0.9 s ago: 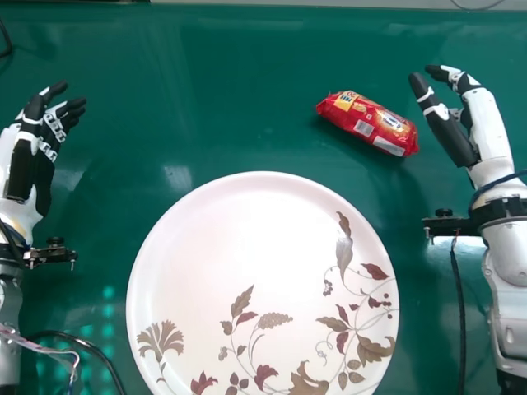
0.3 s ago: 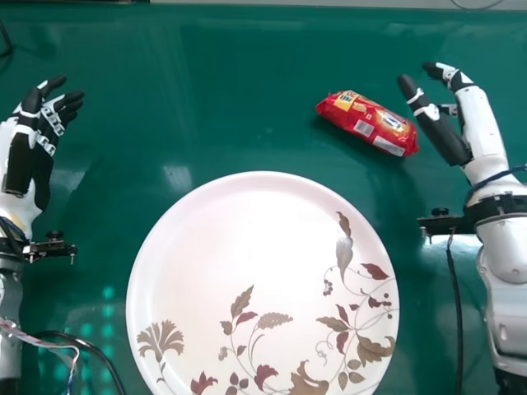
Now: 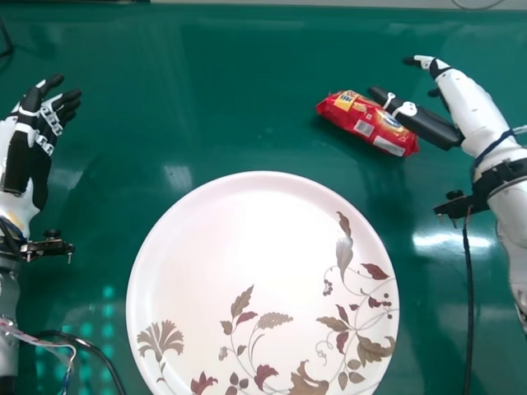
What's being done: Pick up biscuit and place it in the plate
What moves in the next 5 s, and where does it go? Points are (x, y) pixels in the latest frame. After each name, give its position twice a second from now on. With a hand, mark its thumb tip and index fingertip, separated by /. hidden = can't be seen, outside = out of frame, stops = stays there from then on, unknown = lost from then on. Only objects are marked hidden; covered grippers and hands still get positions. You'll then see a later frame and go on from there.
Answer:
red biscuit packet: (367, 123) (367, 123) (367, 123) (367, 120) (367, 116) (373, 101) (377, 94) (364, 66) (300, 117) (262, 184) (260, 219)
left robot hand: (35, 90)/(61, 77) (34, 91)/(59, 78) (34, 91)/(59, 79) (37, 93)/(61, 80) (40, 94)/(63, 81) (37, 86)/(59, 70) (36, 82)/(59, 65) (39, 80)/(61, 63) (48, 79)/(69, 63) (53, 78)/(74, 63) (54, 77)/(74, 62)
right robot hand: (371, 90)/(405, 60) (362, 105)/(390, 81) (354, 128)/(380, 100) (352, 126)/(382, 98) (351, 125)/(383, 96) (359, 116)/(388, 85) (364, 112)/(392, 81) (338, 82)/(376, 49) (271, 141)/(307, 95) (243, 212)/(265, 152) (249, 242)/(259, 171)

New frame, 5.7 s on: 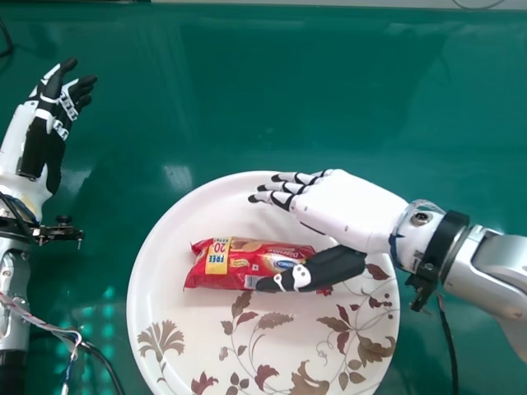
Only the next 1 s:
left robot hand: (56, 77)/(74, 62) (42, 96)/(60, 78) (28, 115)/(46, 95)
right robot hand: (258, 285)/(250, 198) (347, 178)/(332, 128) (436, 72)/(414, 58)

